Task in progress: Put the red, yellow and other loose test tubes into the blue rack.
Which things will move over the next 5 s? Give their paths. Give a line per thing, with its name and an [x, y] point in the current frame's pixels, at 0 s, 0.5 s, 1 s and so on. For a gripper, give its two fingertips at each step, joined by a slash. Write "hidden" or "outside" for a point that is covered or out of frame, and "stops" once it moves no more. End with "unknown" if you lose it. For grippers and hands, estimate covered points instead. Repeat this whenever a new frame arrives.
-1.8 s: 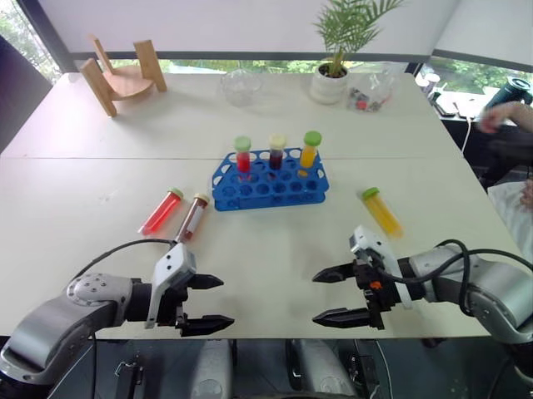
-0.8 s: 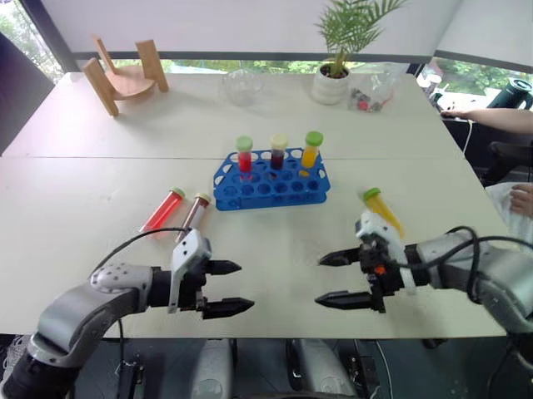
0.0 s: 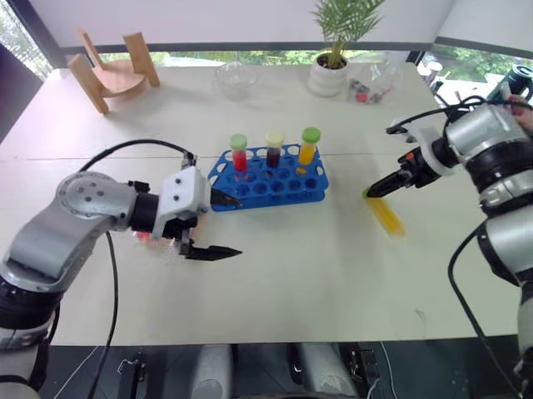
yellow test tube with green cap: [382, 212] [392, 208] [321, 131] [314, 157] [306, 155] [307, 158] [309, 164] [310, 173] stops
left gripper: [242, 203]/[243, 252] [231, 214]/[235, 260] [210, 192]/[217, 229] [207, 195]/[214, 230] [204, 201]/[212, 236] [202, 203]/[210, 238] [202, 203]/[210, 238] [192, 193]/[204, 222] [184, 178]/[194, 193] [201, 188]/[197, 191] [203, 196]/[200, 203]
right gripper: [371, 188]/[366, 195] [386, 199]/[378, 209] [332, 121]/[310, 126] [325, 146]/[306, 150] [316, 145]/[297, 150] [319, 149]/[299, 153] [320, 156]/[300, 160] [325, 150]/[298, 164] [309, 157]/[287, 195] [278, 197]/[276, 246] [279, 199]/[276, 248]

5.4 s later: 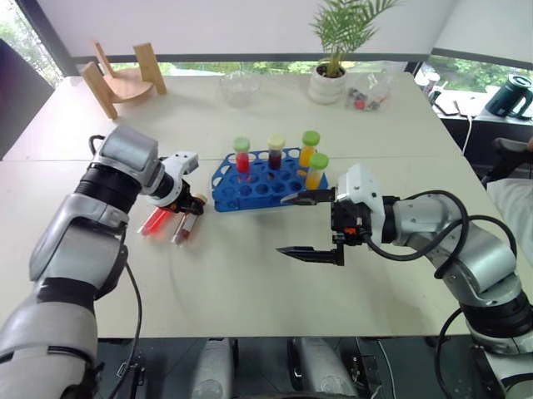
dark brown test tube with cream cap: [190, 219] [214, 154] [239, 132] [262, 151] [284, 170] [282, 176] [279, 177] [276, 177] [276, 177] [280, 177] [285, 178]
red test tube with green cap: [160, 213] [168, 209] [170, 209] [167, 210] [164, 211] [161, 212] [158, 212] [155, 213] [164, 159] [191, 123] [232, 153]
left gripper: [205, 202]/[202, 212] [217, 137]/[225, 146] [237, 117]/[250, 124] [261, 138]/[273, 145] [284, 159]/[296, 165] [247, 169]/[260, 185] [204, 187]/[214, 201] [162, 205]/[168, 218] [168, 155]/[174, 165] [192, 119]/[203, 128] [230, 147]/[243, 155]
right gripper: [280, 201]/[277, 249] [309, 199]/[298, 237] [325, 197]/[311, 230] [331, 196]/[316, 227] [336, 195]/[320, 224] [321, 198]/[307, 232] [304, 204]/[293, 242] [286, 210]/[278, 253] [301, 210]/[292, 250] [319, 205]/[309, 241] [326, 199]/[315, 232]

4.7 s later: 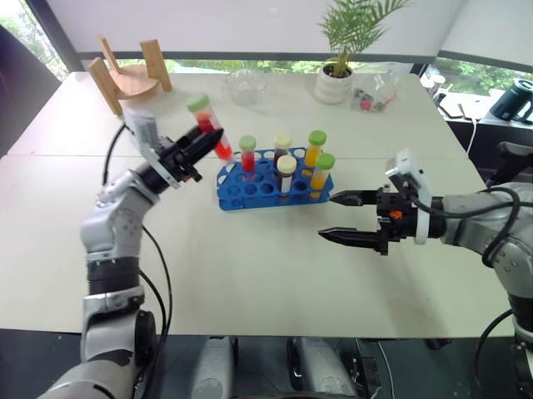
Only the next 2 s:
red test tube with green cap: [211, 128] [246, 170] [245, 169] [244, 176] [244, 180]
left gripper: [209, 123]/[224, 130] [244, 163]/[256, 172] [242, 162]/[255, 173] [231, 172]/[248, 190] [197, 204]/[212, 234]
right gripper: [328, 199]/[317, 233] [324, 199]/[313, 232] [326, 207]/[315, 237] [327, 209]/[315, 239] [338, 221]/[328, 250]

